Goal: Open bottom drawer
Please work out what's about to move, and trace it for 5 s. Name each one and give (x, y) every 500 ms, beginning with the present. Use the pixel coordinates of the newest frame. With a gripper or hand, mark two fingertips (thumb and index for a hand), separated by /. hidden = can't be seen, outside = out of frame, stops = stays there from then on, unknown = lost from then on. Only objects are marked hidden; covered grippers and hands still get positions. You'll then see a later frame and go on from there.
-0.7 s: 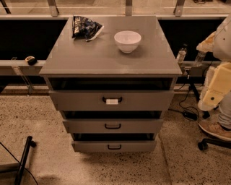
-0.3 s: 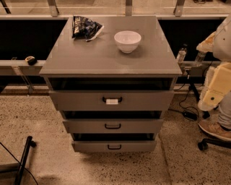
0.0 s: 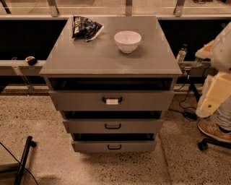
white robot gripper with yellow fingers: (196, 55)/(200, 115) (189, 73)/(194, 133) (180, 92)/(187, 149) (170, 111)/(178, 163) (166, 116)/(176, 168) (145, 127)/(154, 173) (132, 136)/(141, 179) (127, 141)/(136, 182) (129, 142)/(138, 179) (130, 142)/(138, 176) (127, 142)/(135, 173)

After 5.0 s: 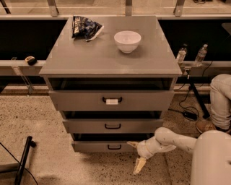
grey drawer with black handle: (114, 143) (114, 143) (114, 143) (114, 143) (114, 143) (114, 143) (114, 143) (114, 144) (114, 148) (114, 152) (114, 155)
white robot gripper with yellow fingers: (127, 142)/(135, 173) (128, 140)/(134, 170) (128, 137)/(133, 167) (129, 135)/(133, 164) (130, 133)/(132, 161) (128, 134)/(133, 161) (128, 136)/(133, 160) (128, 139)/(132, 158) (130, 147)/(133, 160) (133, 154)/(136, 165) (135, 159)/(138, 171)
human hand on the left: outside outside outside outside (228, 124)/(222, 126) (228, 123)/(222, 125) (228, 123)/(222, 124) (228, 123)/(222, 124) (229, 122)/(223, 124) (230, 121)/(224, 123) (230, 116)/(226, 118)

